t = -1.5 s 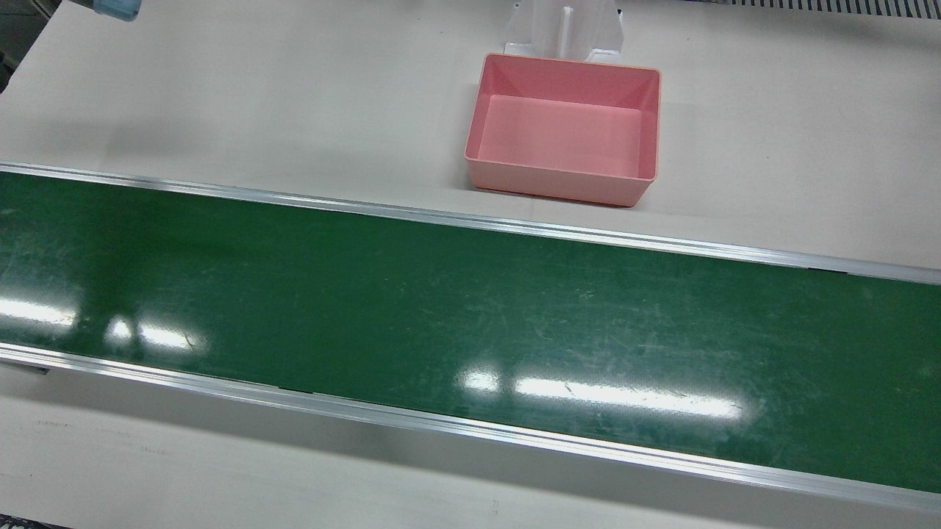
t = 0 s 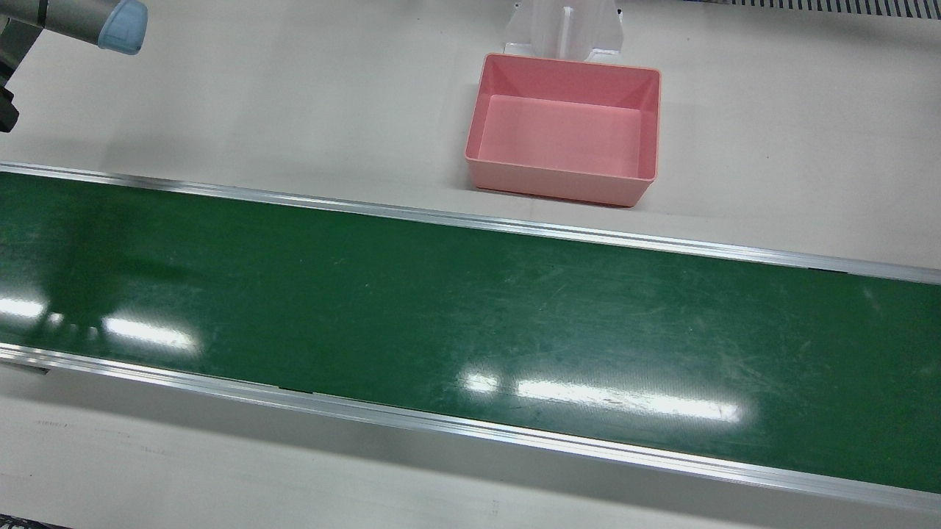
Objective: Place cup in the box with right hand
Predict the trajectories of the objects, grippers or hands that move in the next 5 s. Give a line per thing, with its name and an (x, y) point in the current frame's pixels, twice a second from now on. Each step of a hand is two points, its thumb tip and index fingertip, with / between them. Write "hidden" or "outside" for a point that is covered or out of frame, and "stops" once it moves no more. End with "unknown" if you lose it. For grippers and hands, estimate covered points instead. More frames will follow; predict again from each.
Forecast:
blue plastic cup: hidden hidden (831, 359) (753, 347) (642, 331) (540, 317) (438, 303) (341, 290) (251, 278) (187, 258) (134, 235)
robot hand: outside outside outside outside (48, 201)/(0, 323) (64, 202)/(5, 323) (79, 204)/(10, 323) (100, 204)/(28, 324) (131, 202)/(70, 326) (139, 204)/(90, 307) (139, 207)/(102, 280)

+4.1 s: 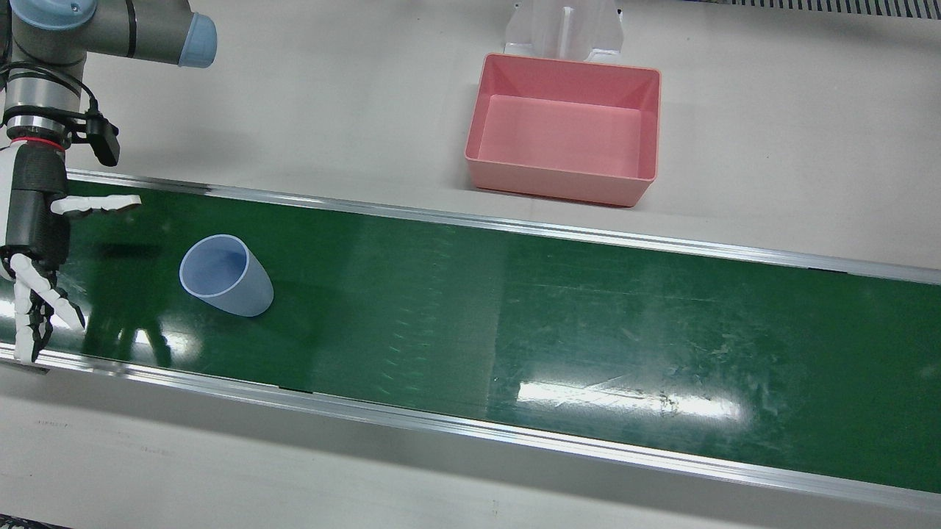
blue plastic cup: (226, 275) (173, 252) (119, 229) (117, 188) (279, 90) (375, 67) (460, 56) (531, 68) (563, 116) (563, 110) (563, 104)
robot hand: (140, 201)/(82, 326) (139, 205)/(94, 300) (139, 208)/(105, 273) (175, 185)/(156, 227) (327, 82)/(334, 119) (409, 57)/(432, 88) (479, 44)/(517, 69) (521, 37)/(570, 54) (509, 41)/(563, 49) outside outside

